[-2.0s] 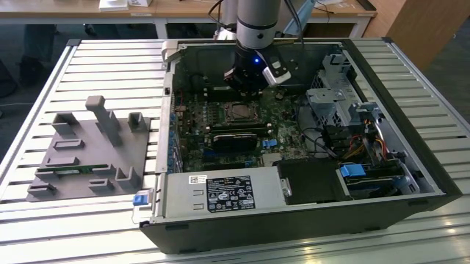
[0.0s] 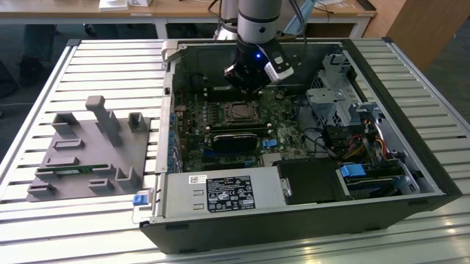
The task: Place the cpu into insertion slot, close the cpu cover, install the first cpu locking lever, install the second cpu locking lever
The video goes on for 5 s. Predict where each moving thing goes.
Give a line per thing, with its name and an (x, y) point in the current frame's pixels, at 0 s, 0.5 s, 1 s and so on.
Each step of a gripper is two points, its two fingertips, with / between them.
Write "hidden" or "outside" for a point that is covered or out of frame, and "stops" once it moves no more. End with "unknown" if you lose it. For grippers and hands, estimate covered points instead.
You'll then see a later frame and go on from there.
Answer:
gripper: (248, 102)/(248, 102) (248, 104)/(248, 104) (249, 106)/(248, 106) (249, 107)/(249, 107) (249, 106)/(249, 106) (249, 104)/(249, 104) (249, 105)/(249, 105) (250, 109)/(250, 109) stops

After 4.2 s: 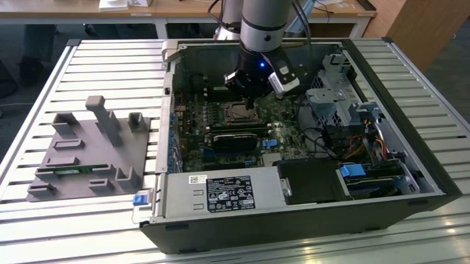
gripper: (249, 110)/(249, 110) (249, 111)/(249, 111) (249, 113)/(249, 113) (250, 114)/(249, 114) (250, 115)/(249, 115) (250, 116)/(250, 116) (250, 116)/(250, 116) (250, 117)/(250, 117) (250, 117)/(250, 117) (249, 118)/(249, 118) (245, 119)/(245, 119)

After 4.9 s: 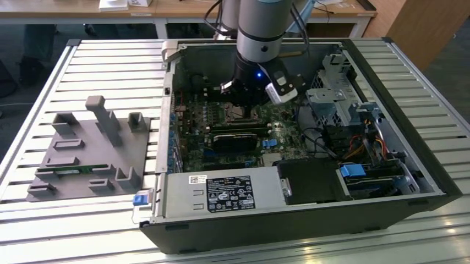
gripper: (246, 119)/(245, 119) (242, 119)/(242, 119) (240, 119)/(240, 119) (239, 121)/(239, 121) (235, 122)/(234, 122) (234, 123)/(233, 123) (233, 124)/(233, 124) (232, 125)/(232, 125) stops

